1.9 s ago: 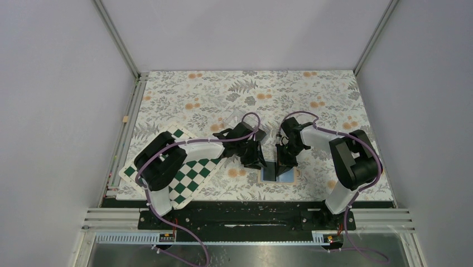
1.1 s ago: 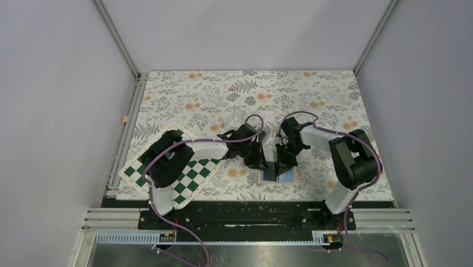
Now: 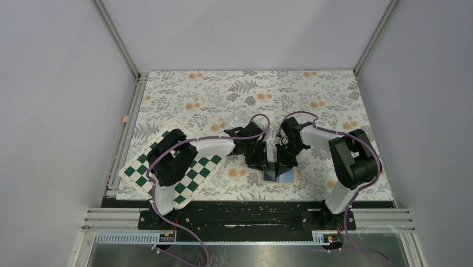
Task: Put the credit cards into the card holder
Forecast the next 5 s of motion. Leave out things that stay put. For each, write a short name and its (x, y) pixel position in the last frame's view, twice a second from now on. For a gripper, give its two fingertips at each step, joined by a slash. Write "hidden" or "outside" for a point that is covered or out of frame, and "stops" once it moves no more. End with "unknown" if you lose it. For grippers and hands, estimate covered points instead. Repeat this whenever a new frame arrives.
robot's left gripper: (264, 169)/(269, 169) (271, 166)/(274, 166) (272, 169)/(272, 169) (267, 163)/(267, 163) (269, 168)/(274, 168) (280, 172)/(290, 173) (260, 134)/(269, 132) (250, 128)/(257, 128) (247, 132)/(256, 132) (253, 136)/(262, 135) (250, 133)/(255, 133)
robot's right gripper: (276, 175)/(276, 175) (277, 177)/(277, 177) (277, 171)/(277, 171) (283, 161)/(283, 161) (286, 159)/(286, 159) (290, 158)/(290, 158) (278, 153)/(283, 155) (261, 137)/(269, 141) (260, 137)/(266, 140) stops

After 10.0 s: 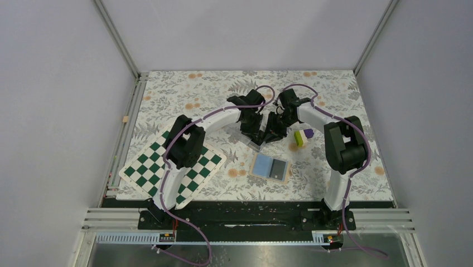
robot's right gripper: (262, 141)/(265, 142) (262, 141)/(265, 142) (262, 141)/(265, 143) (262, 142)/(265, 143) (262, 142)/(265, 144) (262, 142)/(265, 144) (262, 143)/(265, 144) (262, 144)/(266, 145) (263, 143)/(266, 145) (263, 141)/(267, 143) (268, 127)/(277, 131)

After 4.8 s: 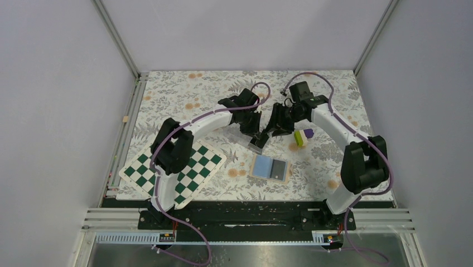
black credit card: (259, 138) (255, 119) (260, 125) (264, 128) (272, 151) (278, 162) (277, 161) (275, 162) (274, 166) (272, 167) (271, 168)
robot's left gripper: (259, 137)/(259, 137) (250, 119)/(250, 119) (255, 125)/(255, 125) (256, 125)/(256, 125) (241, 151)/(247, 148) (243, 171)/(248, 168) (246, 170)/(248, 169) (250, 170)/(251, 170) stops
robot's right gripper: (265, 132)/(272, 135) (271, 126)/(279, 130) (264, 125)/(266, 129) (264, 124)/(264, 124) (272, 147)/(272, 147) (279, 162)/(279, 162) (278, 160)/(278, 160) (276, 161)/(276, 161) (273, 165)/(273, 165) (271, 167)/(271, 167) (266, 167)/(270, 169)

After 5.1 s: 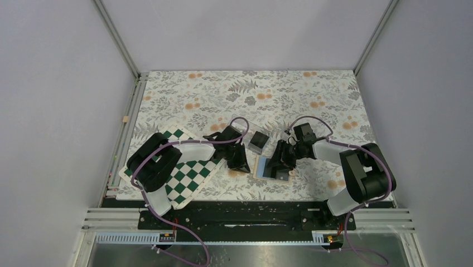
tan card holder with blue sleeves: (273, 169) (273, 170) (273, 170) (276, 173) (280, 176) stops
black credit card: (282, 171) (282, 171) (279, 170) (284, 174) (288, 176) stops
black credit card: (271, 168) (270, 169) (265, 169) (269, 173) (274, 175) (276, 176) stops
robot's left gripper: (249, 171)/(250, 171) (253, 169)/(254, 169) (255, 170)/(256, 170) (252, 169)/(257, 169) (263, 164)/(266, 163) (266, 169)/(269, 168) (265, 170)/(268, 169) (268, 170)/(270, 170) (269, 171)/(272, 170) stops
robot's right gripper: (267, 166)/(273, 170) (265, 168)/(272, 171) (258, 167)/(265, 171) (260, 170)/(273, 175) (268, 175)/(277, 177) (273, 177)/(279, 178) (272, 177)/(279, 178) (272, 177)/(280, 178) (271, 176)/(280, 178) (269, 175)/(283, 178) (276, 178)/(287, 179)

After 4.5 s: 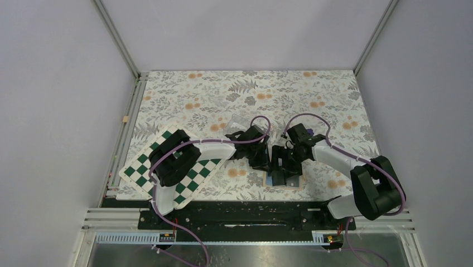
black credit card: (279, 176) (279, 175) (281, 177) (284, 176) (294, 176) stops
robot's left gripper: (269, 170)/(272, 170) (272, 171)/(276, 170) (273, 173)/(278, 173) (280, 171)/(284, 170) (292, 172)/(298, 171) (256, 131)/(263, 130) (248, 133)/(255, 132) (251, 136)/(254, 135) (259, 138)/(260, 138) stops
robot's right gripper: (269, 175)/(284, 178) (277, 178)/(287, 179) (278, 174)/(288, 176) (285, 157)/(295, 161) (289, 150)/(300, 154) (282, 145)/(293, 149) (268, 138)/(276, 143) (267, 141)/(272, 143) stops

